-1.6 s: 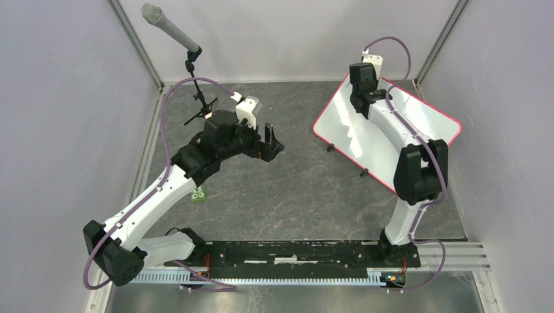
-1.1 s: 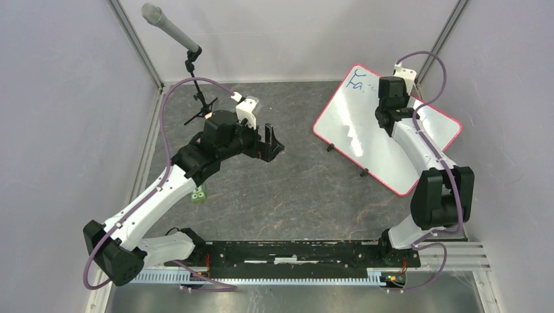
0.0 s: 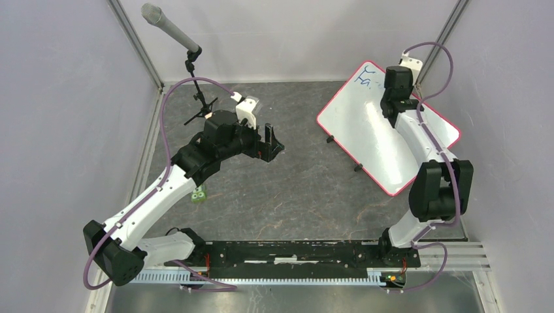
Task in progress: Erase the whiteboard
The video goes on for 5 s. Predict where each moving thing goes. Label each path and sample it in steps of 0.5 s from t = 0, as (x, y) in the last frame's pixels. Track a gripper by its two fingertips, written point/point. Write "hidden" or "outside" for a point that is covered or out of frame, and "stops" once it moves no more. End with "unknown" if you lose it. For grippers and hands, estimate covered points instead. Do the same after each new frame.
robot's left gripper: (262, 137)/(283, 146) (263, 138)/(284, 147) (300, 145)/(318, 154) (324, 129)/(342, 136) (327, 137)/(340, 140) (331, 137)/(340, 139) (333, 137)/(338, 138) stops
robot's right gripper: (394, 97)/(399, 98) (370, 90)/(374, 91) (387, 92)/(392, 92) (389, 92)/(393, 92) (390, 93)/(395, 93) (383, 86)/(390, 86) (382, 88)/(393, 89) (383, 88)/(394, 88) (384, 85)/(392, 85) (366, 82)/(372, 81) (365, 83)/(371, 82)

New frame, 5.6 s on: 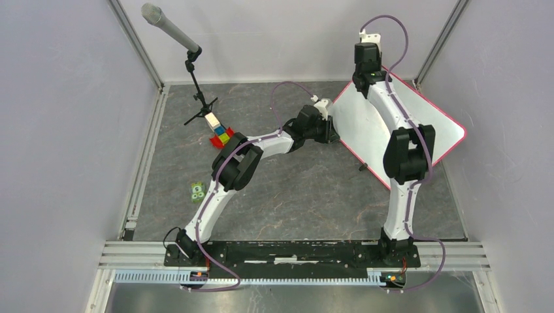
robot's right gripper: (370, 75)/(376, 74) (362, 78)/(368, 78) (372, 74)/(378, 73) (355, 83)/(361, 81) (369, 74)/(379, 72) (364, 72)/(379, 69) (368, 69)/(379, 67) (371, 71)/(377, 70) (364, 71)/(369, 70) (353, 85)/(358, 83) (370, 71)/(375, 70)

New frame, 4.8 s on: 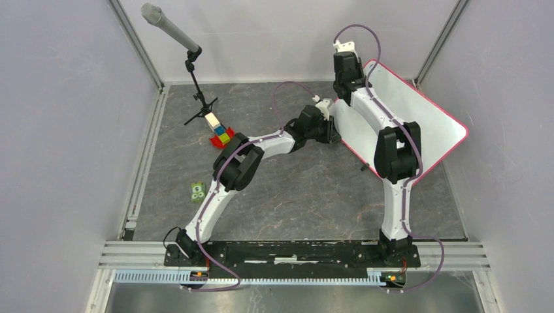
robot's right gripper: (359, 80)/(364, 78) (371, 68)/(376, 67) (364, 68)/(369, 67) (367, 68)/(372, 68) (364, 64)/(370, 64) (367, 65)/(372, 65) (376, 70)/(381, 71) (371, 64)/(376, 64) (399, 95)/(404, 96) (424, 129)/(429, 131) (369, 133)/(374, 133)

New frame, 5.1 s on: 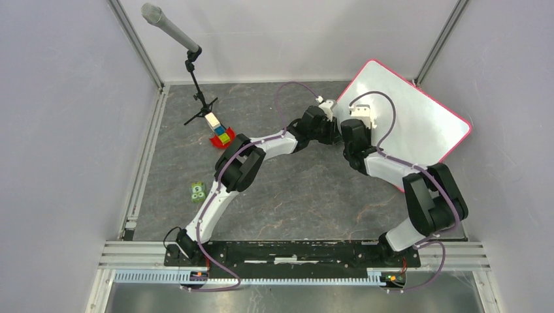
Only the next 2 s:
yellow bone-shaped eraser: hidden hidden (351, 192) (341, 206) (342, 205)
robot's left gripper: (339, 139)/(343, 139) (332, 145)/(340, 147) (298, 141)/(311, 142) (258, 148)/(274, 151) (195, 121)/(217, 129)
robot's right gripper: (363, 137)/(368, 137) (364, 165)/(369, 165) (342, 195)/(347, 193) (331, 202)/(354, 194) (398, 132)/(432, 125)

